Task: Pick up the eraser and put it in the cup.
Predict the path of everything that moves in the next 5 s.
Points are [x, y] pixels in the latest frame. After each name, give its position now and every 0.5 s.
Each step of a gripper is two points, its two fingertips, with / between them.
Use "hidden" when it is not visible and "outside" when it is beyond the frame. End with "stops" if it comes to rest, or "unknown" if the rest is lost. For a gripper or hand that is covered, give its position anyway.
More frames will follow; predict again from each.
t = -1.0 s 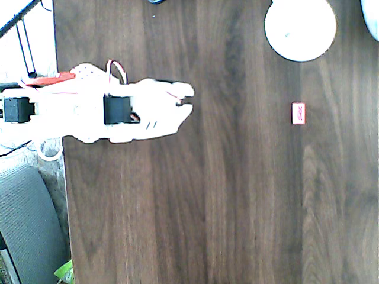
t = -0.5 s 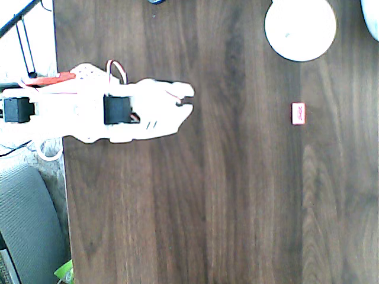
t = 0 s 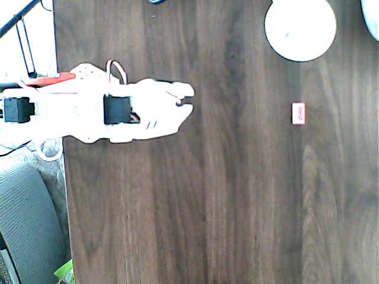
pink eraser: [298, 113] [298, 113] [298, 113] [298, 113] [298, 113] hidden hidden [300, 111] [304, 107] [311, 108] hidden
white robot gripper: [193, 94]/[192, 106] [193, 94]/[192, 106] [192, 92]/[192, 99] [235, 100]/[233, 105] [278, 108]/[274, 110] [311, 113]/[304, 114] [315, 120]/[299, 120] [319, 122]/[295, 121] [313, 114]/[297, 113] [319, 107]/[306, 106] [331, 68]/[320, 73]

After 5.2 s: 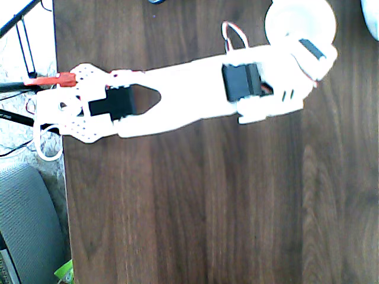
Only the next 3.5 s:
white robot gripper: [336, 52]/[326, 59] [319, 31]/[312, 40] [305, 21]/[300, 33] [279, 25]/[285, 41] [215, 69]/[217, 74] [208, 112]/[208, 116] [199, 105]/[199, 110] [198, 102]/[198, 107]

